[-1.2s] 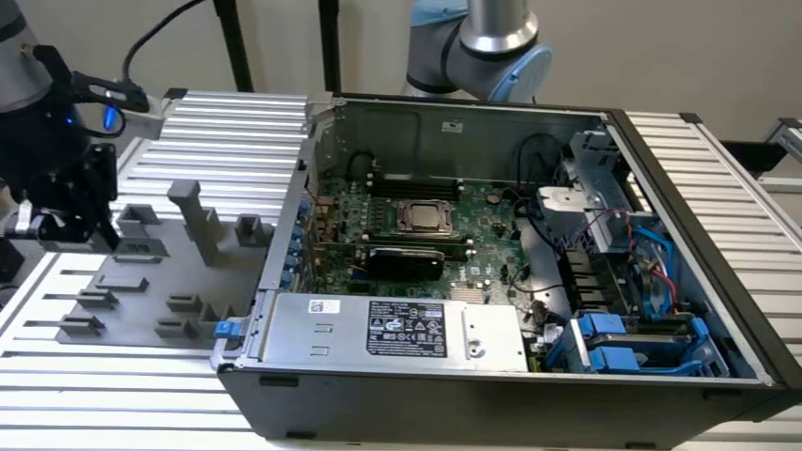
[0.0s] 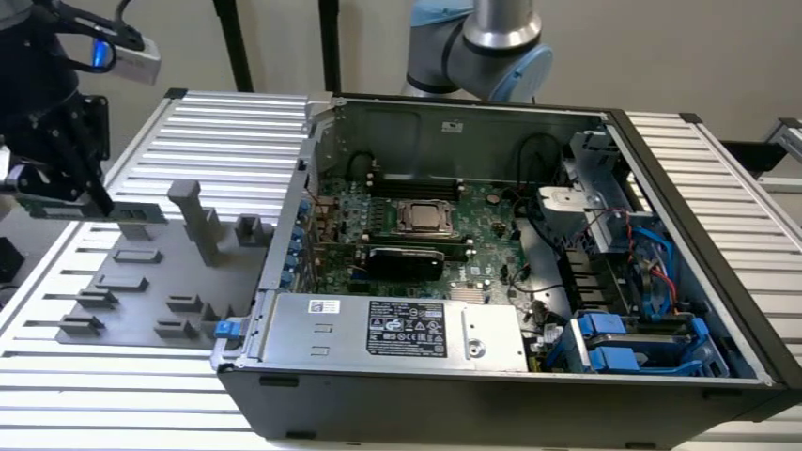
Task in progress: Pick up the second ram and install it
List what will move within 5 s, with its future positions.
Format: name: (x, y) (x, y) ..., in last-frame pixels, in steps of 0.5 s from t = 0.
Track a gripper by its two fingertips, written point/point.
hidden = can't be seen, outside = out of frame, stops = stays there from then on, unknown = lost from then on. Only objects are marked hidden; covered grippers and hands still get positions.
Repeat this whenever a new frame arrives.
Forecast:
green RAM stick: (95, 210) (112, 202) (128, 193) (144, 184) (160, 175) (184, 171) (208, 168) (233, 166) (260, 166) (286, 165) (312, 165)
gripper: (101, 212)/(101, 212) (113, 201)/(113, 201) (128, 190)/(128, 190) (148, 181)/(148, 181) (171, 176)/(171, 176) (195, 172)/(195, 172) (220, 169)/(220, 169) (245, 167)/(245, 167) (271, 167)/(271, 167) (297, 167)/(297, 167) (323, 167)/(323, 167)

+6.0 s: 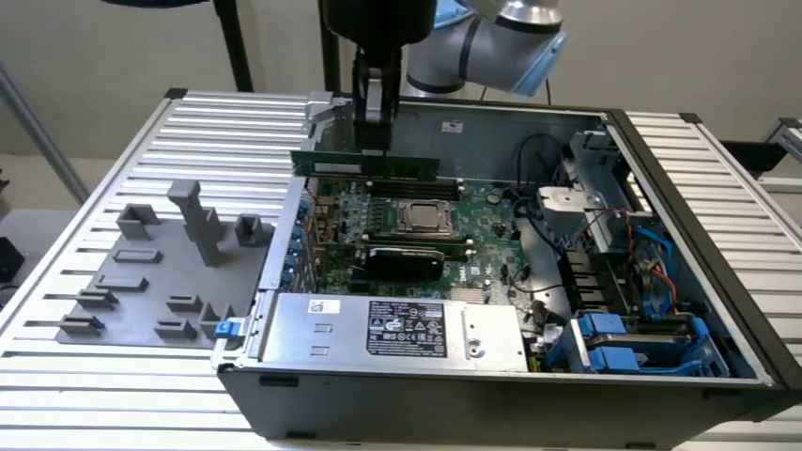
green RAM stick: (365, 165) (390, 166) (409, 167) (423, 166) stops
gripper: (374, 167)/(374, 167) (398, 169)/(398, 169) (419, 169)/(419, 169) (431, 168)/(431, 168) stops

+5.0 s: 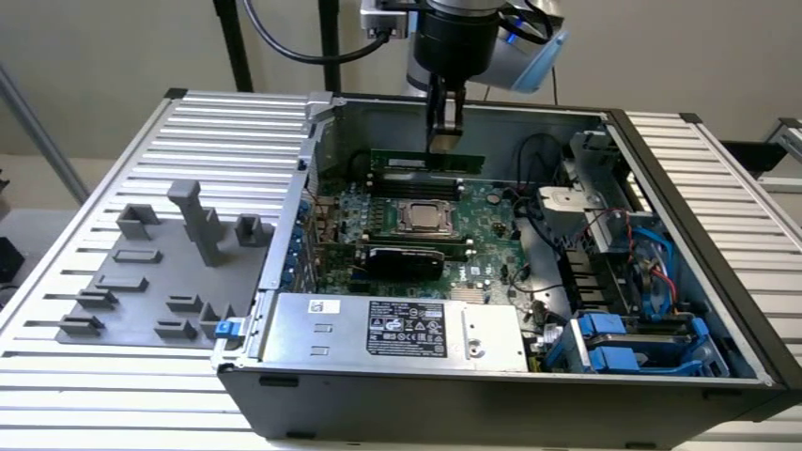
green RAM stick: (427, 162) (426, 167) (426, 172) (425, 178) (424, 183) (423, 189) (422, 194) (421, 200) (420, 206) (420, 210) (420, 216)
gripper: (433, 163)/(433, 163) (433, 166)/(433, 166) (432, 172)/(432, 172) (431, 179)/(431, 179) (430, 185)/(430, 185) (429, 190)/(429, 190) (429, 196)/(429, 196) (428, 202)/(428, 202) (427, 207)/(427, 207) (426, 212)/(426, 212) (425, 216)/(425, 216)

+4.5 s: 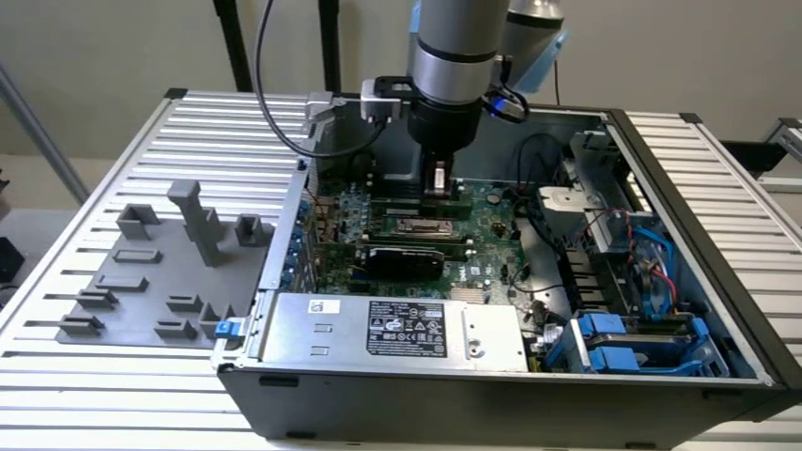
green RAM stick: (420, 210) (420, 216) (419, 222) (419, 227) (419, 228) stops
gripper: (426, 212)/(426, 212) (425, 216)/(425, 216) (425, 222)/(425, 222) (425, 227)/(425, 227) (425, 228)/(425, 228) (425, 230)/(425, 230) stops

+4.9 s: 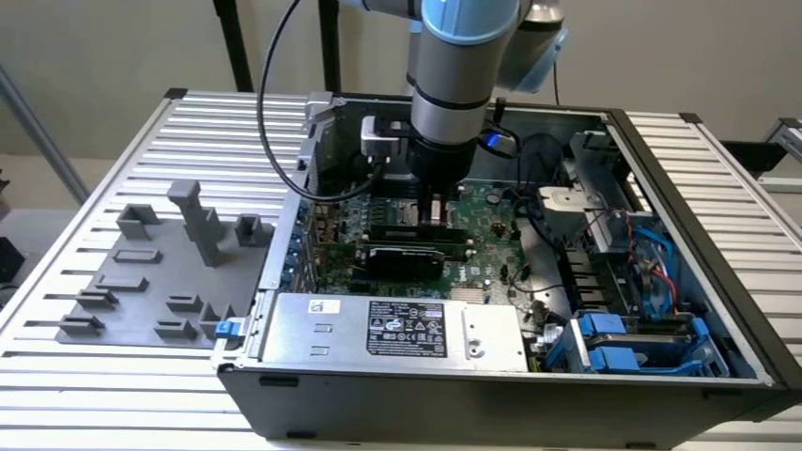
gripper: (424, 234)/(424, 234) (423, 234)/(423, 234) (423, 234)/(423, 234) (423, 234)/(423, 234) (424, 234)/(424, 234) (424, 235)/(424, 235) (423, 235)/(423, 235) (423, 227)/(424, 242) (423, 205)/(426, 252) (424, 197)/(427, 245) (424, 224)/(424, 224)

